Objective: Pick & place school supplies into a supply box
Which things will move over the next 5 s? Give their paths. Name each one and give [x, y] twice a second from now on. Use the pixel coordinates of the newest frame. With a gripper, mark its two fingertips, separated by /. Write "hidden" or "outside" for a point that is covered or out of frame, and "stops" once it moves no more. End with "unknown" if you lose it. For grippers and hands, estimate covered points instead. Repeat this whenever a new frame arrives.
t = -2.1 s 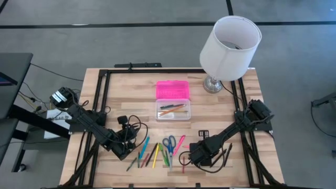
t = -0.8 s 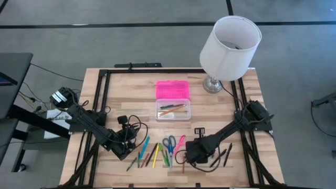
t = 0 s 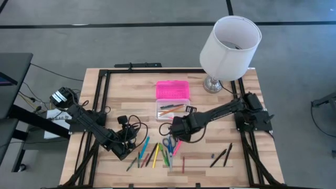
thin pink pen: [180, 121] [172, 111] [171, 112] [171, 112] [172, 115] stops
robot's left gripper: [138, 126]/[139, 128] [138, 126]/[139, 128] [138, 126]/[139, 128] [138, 126]/[139, 128] [138, 126]/[139, 128] [138, 127]/[139, 128] [139, 129]/[139, 131] [140, 135]/[141, 137] [134, 148]/[134, 150] [130, 156]/[130, 157] [132, 161]/[132, 163]
robot's right gripper: [185, 122]/[185, 122] [175, 112]/[175, 112] [175, 107]/[175, 107] [175, 107]/[175, 107] [176, 108]/[176, 106] [184, 122]/[184, 119] [189, 141]/[189, 138] [190, 155]/[190, 151] [188, 146]/[189, 143] [187, 143]/[188, 140] [187, 143]/[188, 140]

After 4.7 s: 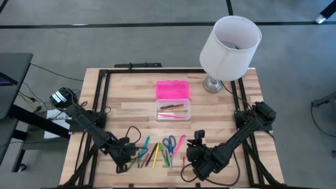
robot's left gripper: [131, 160]/[131, 162] [133, 160]/[133, 162] [136, 160]/[136, 163] [132, 160]/[133, 166] [132, 159]/[133, 165] [132, 160]/[133, 165] [131, 161]/[133, 166] [131, 160]/[132, 165] [126, 153]/[128, 158] [118, 147]/[120, 151] [118, 148]/[120, 152]

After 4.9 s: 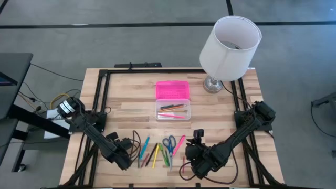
robot's left gripper: [118, 148]/[120, 152] [119, 150]/[121, 154] [120, 153]/[120, 154] [120, 154]/[120, 154] [123, 152]/[123, 152] [125, 150]/[126, 151] [130, 139]/[130, 140] [147, 121]/[147, 122] [166, 110]/[166, 111] [167, 103]/[167, 104] [166, 102]/[167, 104]
robot's right gripper: [187, 143]/[187, 139] [187, 143]/[187, 139] [187, 143]/[187, 139] [187, 143]/[187, 139] [187, 143]/[187, 139] [186, 141]/[187, 138] [186, 141]/[186, 137] [186, 140]/[186, 137] [186, 140]/[186, 137] [187, 136]/[187, 133] [186, 136]/[186, 133]

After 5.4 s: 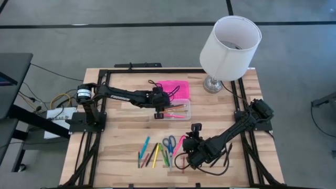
robot's left gripper: [165, 101]/[165, 105] [155, 118]/[154, 123] [142, 127]/[142, 132] [139, 131]/[139, 136] stops
robot's right gripper: [186, 136]/[186, 133] [184, 146]/[184, 143] [182, 145]/[180, 142] [181, 143]/[179, 140] [182, 143]/[181, 141] [185, 139]/[185, 138] [188, 136]/[188, 136] [189, 132]/[189, 132] [181, 124]/[181, 123] [173, 109]/[173, 108] [172, 106]/[172, 106]

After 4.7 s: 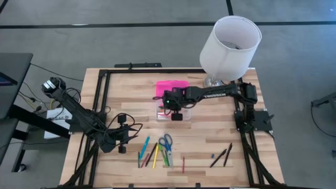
green crayon: [139, 160] [139, 160] [139, 160] [139, 160] [139, 160] [139, 160] [139, 160] [139, 160] [138, 161] [132, 162] [126, 163]
robot's left gripper: [138, 131]/[138, 136] [138, 131]/[138, 135] [138, 131]/[138, 136] [138, 131]/[138, 136] [137, 132]/[137, 137] [136, 139]/[135, 144] [137, 143]/[137, 148] [141, 146]/[141, 151] [147, 148]/[146, 152] [148, 146]/[146, 149] [153, 143]/[151, 147]
robot's right gripper: [172, 106]/[172, 106] [171, 107]/[171, 106] [171, 106]/[171, 105] [170, 107]/[171, 105] [172, 109]/[172, 106] [176, 126]/[175, 123] [179, 140]/[178, 137] [182, 152]/[181, 149] [185, 154]/[185, 152] stops

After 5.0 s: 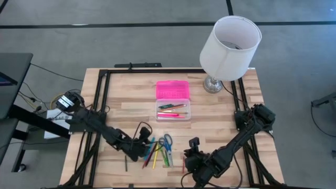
blue highlighter: [150, 149] [149, 149] [146, 146] [146, 128] [147, 93] [144, 78] [144, 78] [144, 78] [144, 78] [143, 78] [142, 81]
robot's left gripper: [153, 143]/[151, 147] [158, 140]/[156, 143] [157, 138]/[156, 142] [153, 133]/[152, 137] [148, 125]/[147, 129] [141, 107]/[141, 111] [144, 88]/[145, 92] [141, 75]/[142, 79] [145, 74]/[145, 78] [145, 78]/[144, 81] [142, 85]/[142, 86]
robot's right gripper: [185, 153]/[184, 151] [185, 153]/[184, 151] [185, 153]/[184, 151] [185, 153]/[184, 151] [185, 153]/[184, 151] [185, 153]/[184, 151] [185, 154]/[185, 151] [185, 154]/[185, 152] [185, 147]/[185, 145] [189, 148]/[190, 146] [192, 150]/[193, 147]

